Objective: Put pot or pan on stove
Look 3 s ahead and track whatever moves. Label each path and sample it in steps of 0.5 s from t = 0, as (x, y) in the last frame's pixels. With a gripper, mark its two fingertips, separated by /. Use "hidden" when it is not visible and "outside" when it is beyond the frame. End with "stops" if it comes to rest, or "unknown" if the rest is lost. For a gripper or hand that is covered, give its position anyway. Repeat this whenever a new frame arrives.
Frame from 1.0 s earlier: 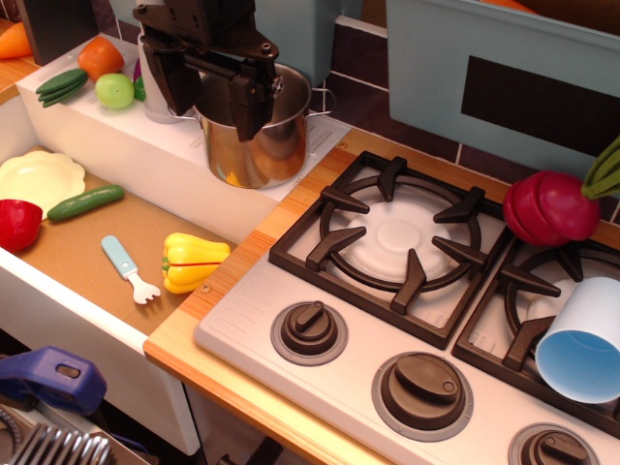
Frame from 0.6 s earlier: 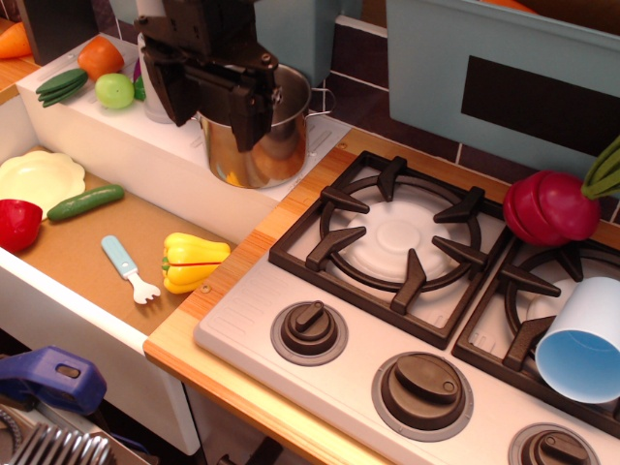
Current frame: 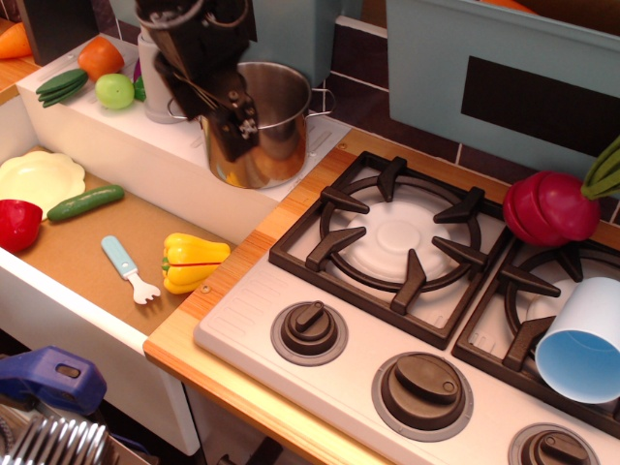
stainless steel pot: (255, 125) (255, 123) (254, 122) (253, 123) (249, 128) (252, 123) (289, 123)
black robot gripper: (191, 118)/(232, 161) (216, 113)/(253, 147) (250, 113)/(290, 146) (270, 127)/(306, 156) (279, 153)/(288, 164) (294, 149)/(302, 159) (342, 151)/(350, 160)

